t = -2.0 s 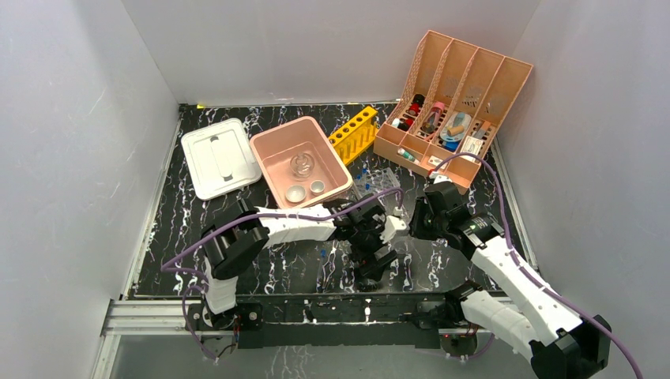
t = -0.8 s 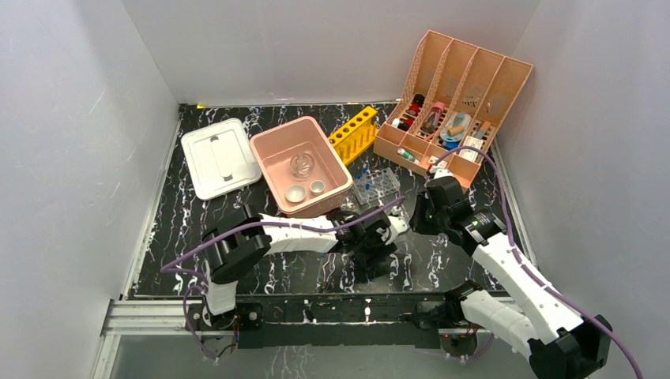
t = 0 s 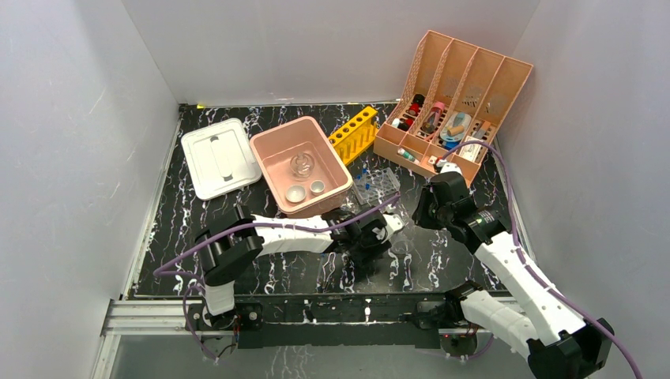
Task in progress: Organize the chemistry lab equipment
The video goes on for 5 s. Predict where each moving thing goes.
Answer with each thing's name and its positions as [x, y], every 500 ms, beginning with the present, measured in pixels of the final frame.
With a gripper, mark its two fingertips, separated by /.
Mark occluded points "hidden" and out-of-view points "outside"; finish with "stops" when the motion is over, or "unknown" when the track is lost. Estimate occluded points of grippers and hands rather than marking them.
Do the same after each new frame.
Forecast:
clear glass beaker: [364, 264] [367, 249] hidden hidden hidden hidden hidden hidden hidden hidden hidden
robot's left gripper: [363, 247]/[370, 259] [363, 236]/[371, 248] [359, 221]/[369, 234] [359, 218]/[369, 232] [357, 213]/[366, 227] [360, 215]/[369, 229] [359, 214]/[369, 229] [362, 213]/[371, 227] stops
robot's right gripper: [413, 216]/[417, 216] [398, 217]/[401, 218] [383, 201]/[395, 205] [376, 208]/[381, 209] stops

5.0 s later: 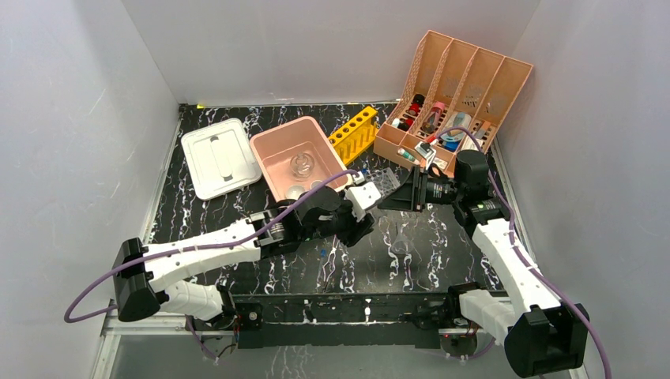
clear glass beaker: hidden hidden hidden hidden [365, 198] [351, 190] [327, 170] [296, 158] [288, 164] [293, 175] [305, 173]
robot's left gripper: [363, 213]/[372, 227] [368, 210]/[377, 225] [367, 209]/[377, 225] [361, 199]/[379, 225] [319, 170]/[345, 192] [252, 158]/[285, 160] [230, 169]/[260, 163] [224, 181]/[251, 170] [220, 191]/[247, 181] [224, 195]/[251, 185] [227, 195]/[253, 186]
robot's right gripper: [378, 203]/[381, 204] [379, 207]/[380, 207] [379, 208]/[381, 208] [379, 205]/[382, 205] [379, 189]/[383, 189] [358, 172]/[363, 171] [326, 151]/[331, 150] [291, 143]/[298, 141] [283, 156]/[291, 152] [295, 169]/[304, 165] [308, 156]/[317, 151]

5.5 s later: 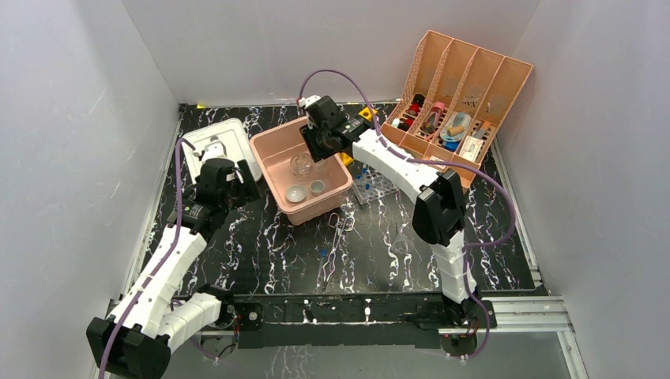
clear glass beaker: [316, 171] [319, 178] stops
robot's left gripper: [228, 195]/[254, 186] [228, 198]/[254, 190] [228, 197]/[253, 189] [227, 198]/[253, 190] [229, 198]/[255, 190] [243, 194]/[273, 188] [259, 190]/[283, 188] [316, 210]/[333, 217] [308, 206]/[326, 213] stops
robot's right gripper: [313, 157]/[323, 152] [313, 168]/[323, 163] [312, 172]/[321, 168] [309, 177]/[323, 169] [306, 168]/[321, 160] [323, 148]/[341, 140] [395, 211]/[414, 210] [398, 241]/[415, 243] [392, 241]/[406, 242] [386, 236]/[399, 235] [394, 231]/[396, 230]

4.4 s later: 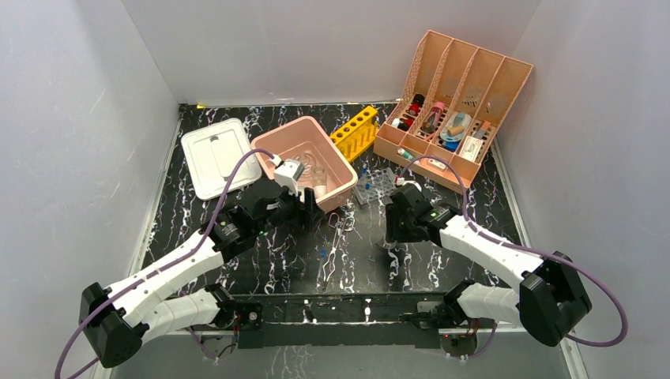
clear funnel: [395, 244] [390, 240] [385, 236] [364, 219] [335, 201] [306, 182] hidden hidden [292, 176] stops
robot's left gripper: [305, 205]/[324, 212] [303, 205]/[322, 212] [304, 206]/[323, 212] [301, 178]/[323, 185] [245, 177]/[280, 179] [225, 184]/[261, 182] [228, 187]/[264, 185] [226, 188]/[262, 186] [225, 188]/[262, 186] [252, 186]/[288, 190] [296, 223]/[324, 233]
robot's right gripper: [387, 238]/[400, 237] [388, 236]/[398, 234] [395, 225]/[395, 225] [382, 180]/[382, 180] [315, 166]/[315, 166] [311, 181]/[311, 181] [302, 167]/[302, 167] [292, 175]/[292, 175] [287, 184]/[297, 170] [312, 144]/[329, 131] [364, 214]/[376, 211]

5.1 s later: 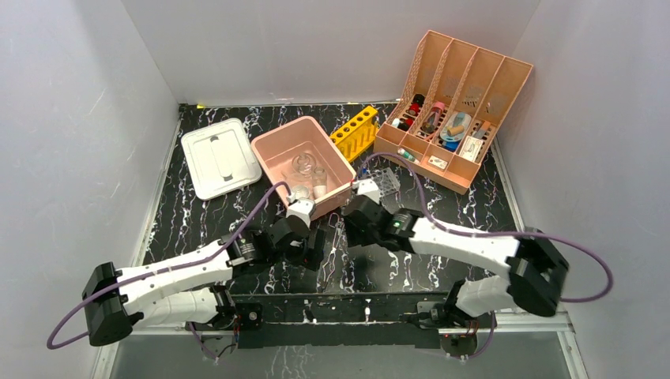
metal crucible tongs: [334, 248] [334, 248] [340, 251] [363, 251] [361, 253] [363, 251] [364, 249] [363, 248] [367, 246] stops
robot's left gripper: [294, 245]/[322, 254] [261, 233]/[293, 234] [262, 233]/[294, 234] [263, 232]/[295, 233] [267, 231]/[300, 234] [284, 231]/[313, 236] [289, 233]/[319, 238] [290, 233]/[320, 238] [291, 233]/[321, 238] [328, 251]/[354, 269] [347, 269]/[365, 282]
robot's right gripper: [349, 236]/[367, 232] [326, 242]/[344, 237] [345, 243]/[356, 241] [369, 239]/[380, 238] [351, 251]/[371, 247] [362, 244]/[380, 243] [355, 235]/[372, 234] [359, 232]/[361, 232] [364, 219]/[367, 219] [372, 220]/[385, 220] [407, 204]/[420, 208]

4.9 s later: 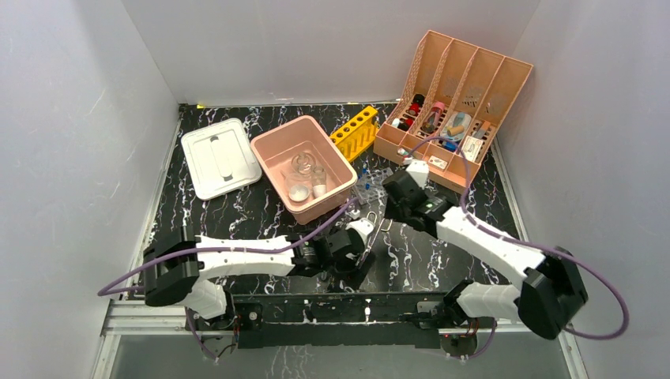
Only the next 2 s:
robot's left gripper: [339, 259]/[363, 278] [346, 273]/[362, 286] [350, 275]/[359, 282] [354, 278]/[357, 279] [348, 273]/[351, 275]
robot's right gripper: [390, 210]/[403, 212] [409, 206]/[422, 210] [409, 208]/[423, 211] [408, 212]/[421, 215] [394, 212]/[417, 218]

